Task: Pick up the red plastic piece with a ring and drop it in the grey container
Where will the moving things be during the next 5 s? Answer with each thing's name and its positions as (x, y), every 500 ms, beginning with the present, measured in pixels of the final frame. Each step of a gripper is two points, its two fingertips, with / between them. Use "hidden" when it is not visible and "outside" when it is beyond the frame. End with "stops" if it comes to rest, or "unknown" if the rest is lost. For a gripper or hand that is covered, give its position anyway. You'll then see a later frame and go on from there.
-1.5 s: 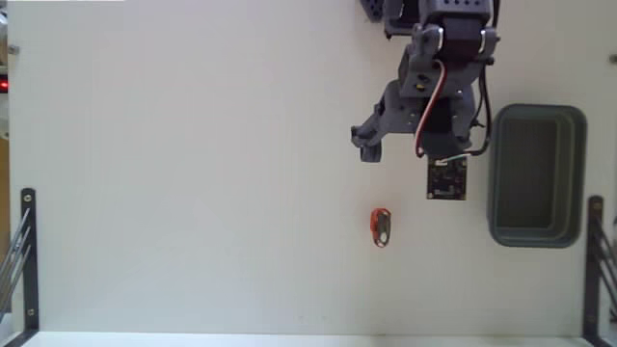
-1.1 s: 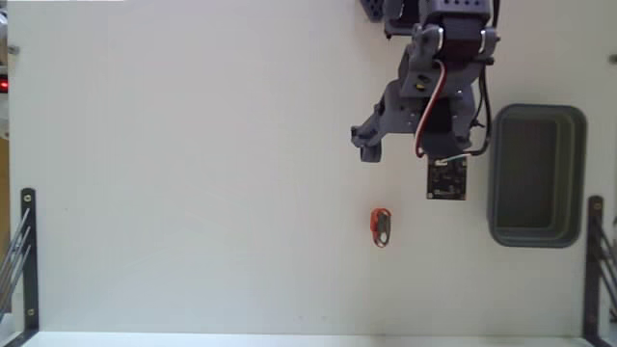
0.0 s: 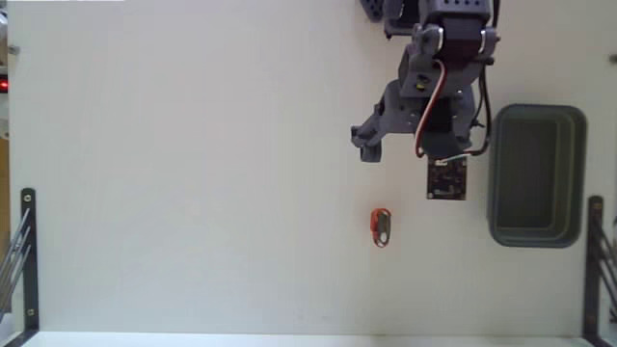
gripper: (419, 146)/(420, 68) (419, 146)/(420, 68) (419, 146)/(420, 68) (419, 146)/(420, 68) (419, 146)/(420, 68) (419, 146)/(420, 68) (419, 146)/(420, 68) (417, 156)/(418, 76) (414, 176)/(416, 96) (412, 195)/(414, 115) (411, 200)/(413, 120)

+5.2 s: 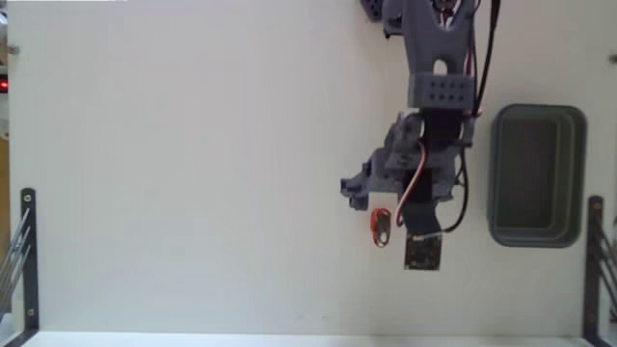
gripper: (406, 202)/(410, 122) (402, 219)/(408, 138) (400, 231)/(406, 151) (400, 231)/(406, 151) (400, 235)/(404, 157) (398, 234)/(403, 157) (396, 230)/(401, 155) (395, 228)/(400, 154) (395, 228)/(400, 154) (395, 228)/(399, 156) (394, 229)/(399, 159)

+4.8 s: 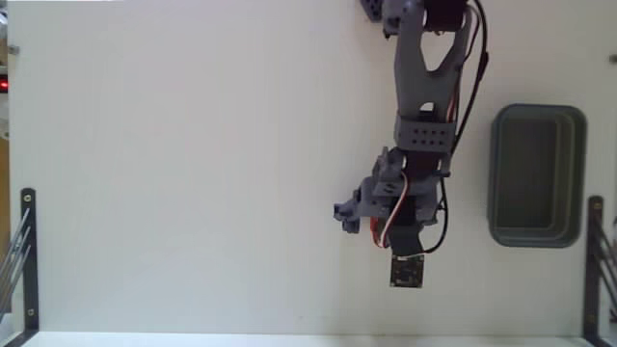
gripper: (395, 229)/(399, 158) (395, 229)/(399, 161) (395, 229)/(399, 165) (395, 229)/(399, 169) (395, 230)/(398, 173) (394, 230)/(398, 177) (394, 230)/(397, 181) (394, 231)/(397, 186) (394, 231)/(396, 190) (394, 231)/(396, 195) (394, 232)/(396, 199)

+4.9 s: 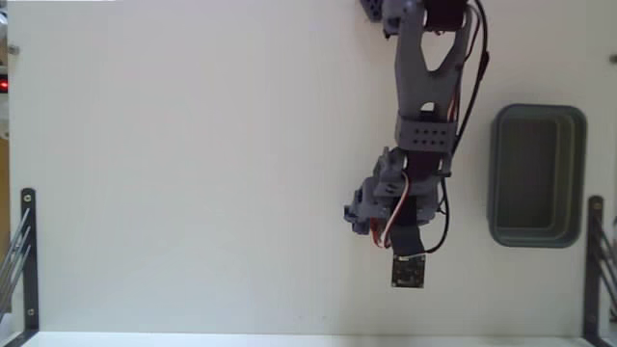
gripper: (394, 231)/(396, 198) (394, 232)/(395, 203) (394, 232)/(395, 207) (394, 232)/(395, 212) (394, 232)/(395, 216) (393, 232)/(394, 220) (393, 231)/(393, 224) (392, 231)/(393, 228) stops

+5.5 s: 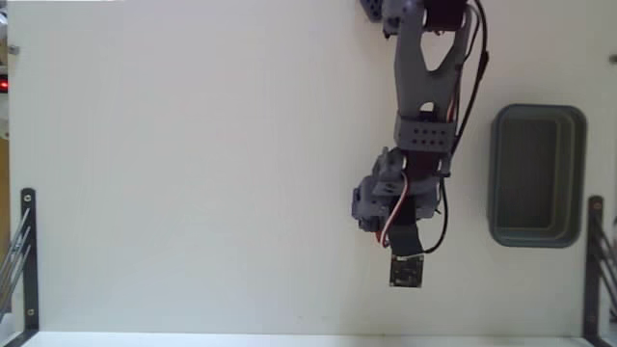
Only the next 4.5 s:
red plastic piece with metal ring: (385, 227) (387, 229) (392, 242) (397, 249) (398, 251) (408, 250) (421, 249) (456, 243) (497, 233) (532, 215)
gripper: (393, 228)/(393, 228) (395, 230)/(395, 230) (401, 239)/(401, 239) (406, 249)/(406, 249) (406, 249)/(406, 249) (408, 249)/(408, 249) (424, 247)/(424, 247) (463, 242)/(463, 242) (508, 230)/(508, 230) (544, 210)/(544, 210)

